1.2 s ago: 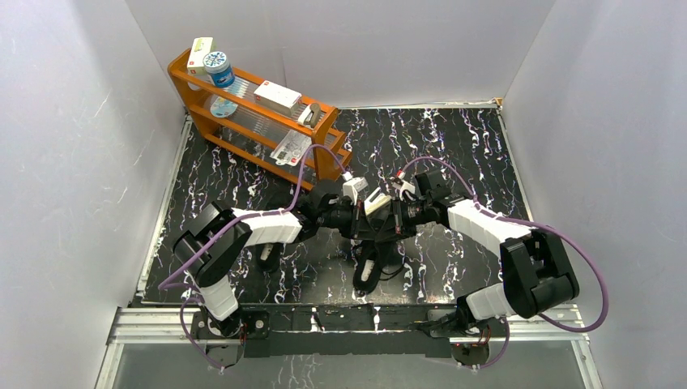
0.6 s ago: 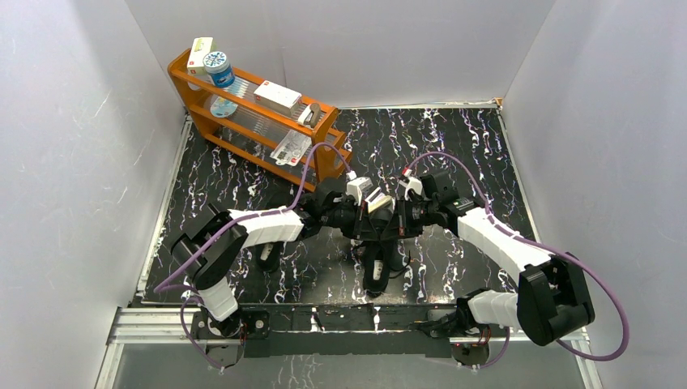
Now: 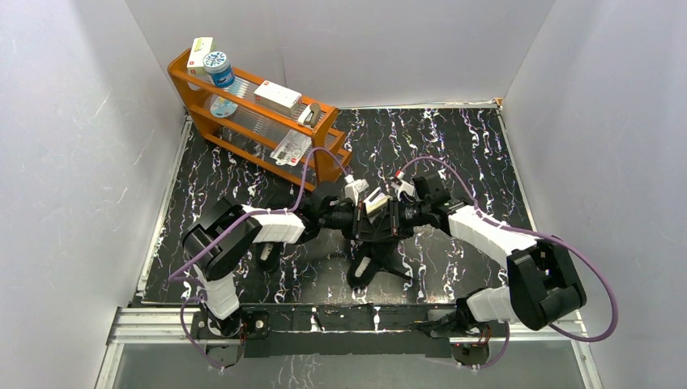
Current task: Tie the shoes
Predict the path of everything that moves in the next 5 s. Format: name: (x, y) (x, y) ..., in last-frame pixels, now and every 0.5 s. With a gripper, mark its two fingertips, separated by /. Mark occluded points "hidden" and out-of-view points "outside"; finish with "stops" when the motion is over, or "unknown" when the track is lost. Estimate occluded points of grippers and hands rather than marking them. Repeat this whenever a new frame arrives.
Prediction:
robot's left gripper: (381, 240)/(381, 240) (382, 241)/(382, 241) (382, 241)/(382, 241) (382, 241)/(382, 241) (381, 242)/(381, 242) (369, 233)/(375, 235) (361, 245)/(365, 246) (352, 257)/(352, 257) (337, 267)/(337, 267) stops
robot's right gripper: (371, 238)/(373, 239) (388, 233)/(395, 236) (384, 234)/(388, 237) (381, 236)/(385, 239) (382, 238)/(382, 238) (383, 238)/(383, 238) (383, 238)/(383, 238) (391, 230)/(391, 230) (410, 228)/(410, 228) (397, 217)/(404, 220) (367, 239)/(386, 244)

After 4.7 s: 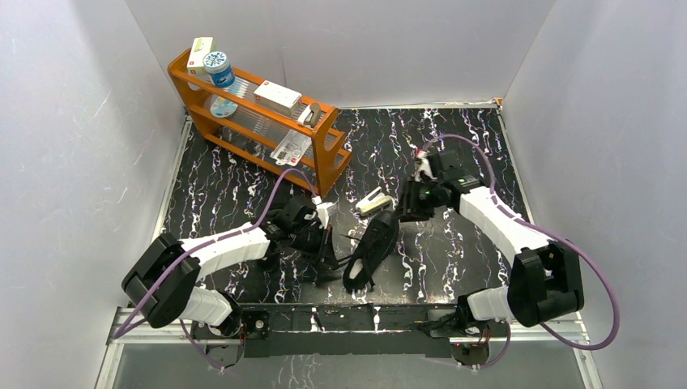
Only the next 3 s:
robot's left gripper: (337, 267)/(337, 267) (340, 270)/(340, 270) (339, 269)/(339, 269) (335, 264)/(335, 264) (305, 223)/(329, 229) (225, 159)/(256, 164) (217, 163)/(251, 168)
robot's right gripper: (392, 217)/(401, 219) (367, 240)/(385, 245) (379, 244)/(379, 244) (387, 243)/(387, 243) (394, 201)/(425, 202) (447, 150)/(485, 147) (449, 156)/(487, 154)

